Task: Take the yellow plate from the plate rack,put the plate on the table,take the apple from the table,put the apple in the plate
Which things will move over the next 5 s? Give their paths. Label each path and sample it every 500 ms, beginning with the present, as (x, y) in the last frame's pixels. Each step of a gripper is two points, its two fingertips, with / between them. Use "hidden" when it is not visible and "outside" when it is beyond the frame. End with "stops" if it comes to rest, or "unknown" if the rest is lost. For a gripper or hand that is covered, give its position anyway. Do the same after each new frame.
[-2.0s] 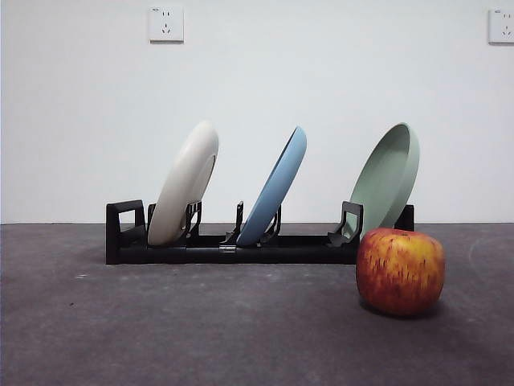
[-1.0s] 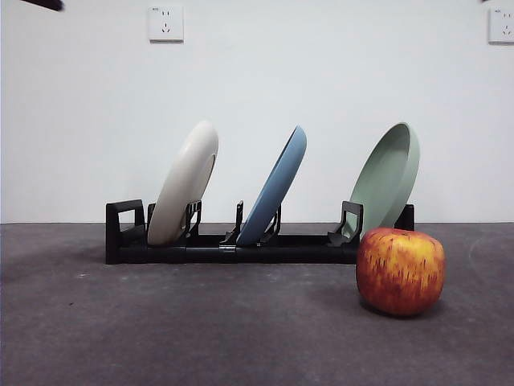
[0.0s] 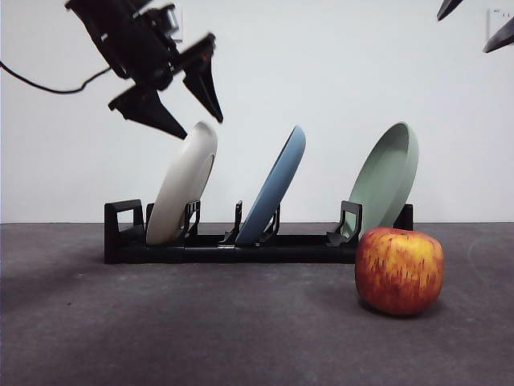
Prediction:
pale cream plate: (183, 183) (187, 146) (166, 39) (163, 61) (210, 288) (205, 301) stops
red and yellow apple: (400, 272) (400, 272) (400, 272) (400, 272) (400, 272) (400, 272) (400, 272) (400, 272) (371, 235) (300, 144) (237, 232)
left gripper: (186, 138)/(222, 122) (207, 99)/(222, 95) outside outside (252, 304)/(254, 314) (262, 228)/(294, 262) outside outside outside outside outside
right gripper: (438, 20)/(484, 51) (439, 21)/(485, 53) (440, 23)/(486, 54) (441, 24)/(487, 55) (443, 26)/(490, 58) (425, 23)/(472, 57) (346, 98)/(420, 122) (351, 229)/(435, 227) (328, 237)/(412, 229) (263, 141)/(338, 142) (199, 235)/(276, 223)

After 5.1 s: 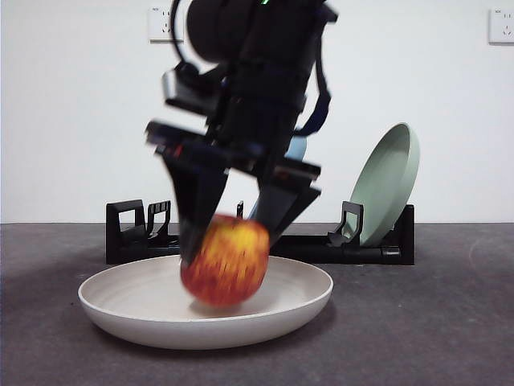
red and yellow apple: (225, 261) (218, 269) (214, 271) stops
right gripper: (186, 265)/(264, 250) (178, 275)/(259, 255) (164, 258)/(255, 251) (210, 121)/(288, 125) (277, 0)/(341, 2) outside (464, 79)/(467, 85) (475, 88)/(478, 95) stops

